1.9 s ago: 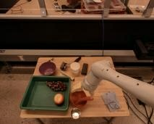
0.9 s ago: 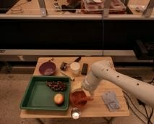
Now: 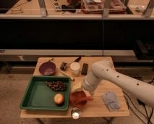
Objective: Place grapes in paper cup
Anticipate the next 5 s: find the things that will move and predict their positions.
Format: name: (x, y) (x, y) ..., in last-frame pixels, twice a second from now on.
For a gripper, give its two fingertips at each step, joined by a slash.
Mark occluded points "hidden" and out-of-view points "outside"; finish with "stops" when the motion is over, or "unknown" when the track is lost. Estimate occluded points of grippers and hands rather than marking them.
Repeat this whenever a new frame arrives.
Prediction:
robot's right gripper: (89, 97)/(72, 92) (89, 95)/(72, 91) (85, 81)/(67, 77) (75, 73)/(56, 70) (72, 72)/(54, 71) (72, 70)/(53, 70) (65, 72)/(47, 73) (63, 78)/(46, 80) (62, 81)/(45, 84) (62, 84)/(46, 87) (63, 82)/(48, 85)

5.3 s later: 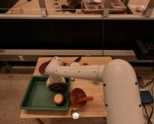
bunch of dark red grapes: (57, 86) (57, 86) (54, 87) (51, 81) (51, 74) (58, 62) (71, 61) (79, 62) (83, 63) (83, 63) (83, 62)
robot's right gripper: (63, 82)/(48, 85) (62, 85)/(49, 88) (56, 85)/(52, 86) (52, 82)/(51, 82) (50, 71)/(49, 71) (60, 57)/(59, 57) (73, 57)/(72, 56) (86, 60)/(85, 59) (87, 61)/(87, 60) (87, 61)/(87, 60) (86, 59)/(86, 59)

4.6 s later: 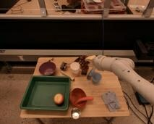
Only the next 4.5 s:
bunch of dark red grapes: (83, 63) (83, 62) (81, 62) (79, 62) (78, 63) (76, 64) (76, 65) (75, 65) (76, 67) (74, 69)
robot's right gripper: (87, 61)/(87, 60) (86, 59)/(85, 58) (83, 58)/(83, 57) (82, 59)/(81, 58) (81, 60)/(81, 59) (79, 61)/(79, 60) (79, 63)/(78, 61) (80, 67)/(76, 57) (80, 68)/(75, 55) (80, 68)/(75, 55)

